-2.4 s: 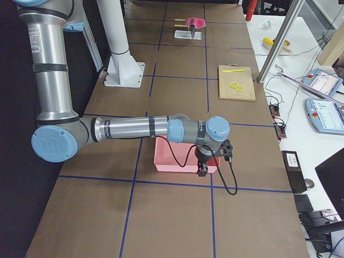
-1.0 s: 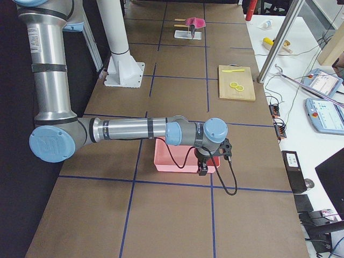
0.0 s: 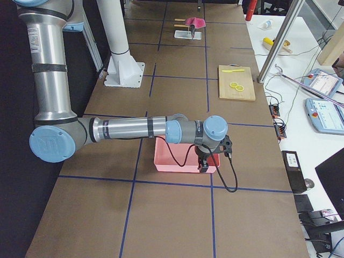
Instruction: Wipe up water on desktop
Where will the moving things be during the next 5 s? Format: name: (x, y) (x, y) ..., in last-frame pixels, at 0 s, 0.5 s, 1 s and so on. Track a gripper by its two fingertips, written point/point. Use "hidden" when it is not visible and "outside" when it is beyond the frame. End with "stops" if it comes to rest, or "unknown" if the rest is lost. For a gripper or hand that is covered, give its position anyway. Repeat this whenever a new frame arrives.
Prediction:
pink and grey cloth: (195, 25) (195, 25) (195, 25) (195, 24) (196, 24) (199, 23) (200, 32) (198, 43) (193, 53) (189, 63) (185, 68)
robot's left gripper: (198, 10)/(198, 14) (197, 16)/(198, 19) (196, 19)/(196, 22) (195, 21)/(195, 23) (195, 22)/(195, 23) (196, 20)/(196, 20) (200, 27)/(201, 27) (198, 46)/(198, 46) (193, 59)/(194, 59) (189, 63)/(189, 63) (185, 64)/(185, 64)
robot's right gripper: (197, 150)/(200, 168) (197, 150)/(199, 168) (197, 150)/(199, 168) (196, 150)/(199, 168) (196, 150)/(199, 168) (197, 145)/(200, 162) (199, 116)/(203, 131) (190, 88)/(193, 100) (183, 67)/(188, 77) (177, 59)/(182, 68) (178, 59)/(183, 68)

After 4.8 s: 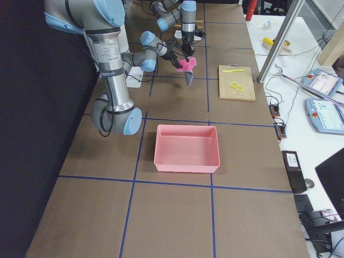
pink and grey cloth: (187, 68) (184, 69) (182, 68) (181, 68) (181, 68) (181, 77) (180, 89) (180, 101) (180, 96) (180, 91) (179, 87)
robot's left gripper: (187, 64)/(187, 64) (183, 64)/(183, 64) (181, 64)/(182, 64) (181, 64)/(182, 64) (180, 58)/(184, 60) (188, 50)/(194, 50) (196, 41)/(200, 42) (201, 37)/(204, 38) (206, 32)/(209, 33) (209, 27)/(212, 29) (209, 25)/(213, 27)
robot's right gripper: (177, 59)/(182, 68) (179, 59)/(184, 68) (180, 62)/(184, 68) (182, 65)/(182, 67) (181, 66)/(182, 67) (181, 68)/(182, 69) (184, 84)/(184, 86) (181, 99)/(181, 101) (176, 92)/(176, 93) (178, 80)/(178, 81) (182, 97)/(182, 98)

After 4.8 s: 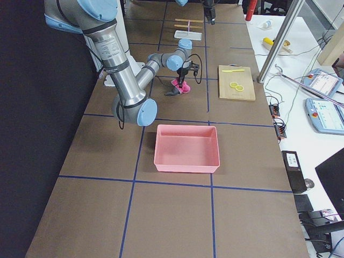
pink and grey cloth: (180, 88) (179, 86) (179, 85) (178, 83) (178, 92) (177, 103) (177, 95) (177, 93) (179, 103) (182, 117) (184, 134)
robot's left gripper: (209, 26)/(213, 27) (209, 24)/(212, 26) (209, 20)/(211, 22) (208, 16)/(210, 19) (208, 16)/(209, 19) (208, 16)/(209, 19) (208, 15)/(210, 18) stops
robot's right gripper: (181, 86)/(180, 87) (182, 108)/(182, 109) (180, 98)/(180, 100) (180, 81)/(180, 82) (181, 93)/(181, 94) (179, 107)/(179, 108) (177, 91)/(177, 92) (180, 89)/(179, 90) (180, 102)/(180, 104) (185, 112)/(185, 114) (183, 141)/(183, 143)

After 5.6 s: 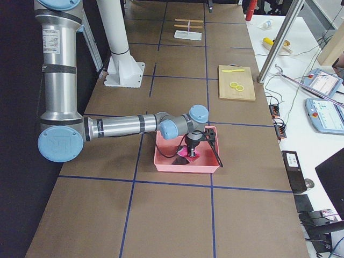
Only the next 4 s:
robot's left gripper: (208, 12)/(210, 15) (208, 11)/(210, 14) (207, 6)/(207, 10) outside outside outside stops
robot's right gripper: (188, 153)/(189, 155) (189, 146)/(190, 158) (196, 144)/(197, 160) (194, 156)/(196, 174) (193, 167)/(194, 187) stops

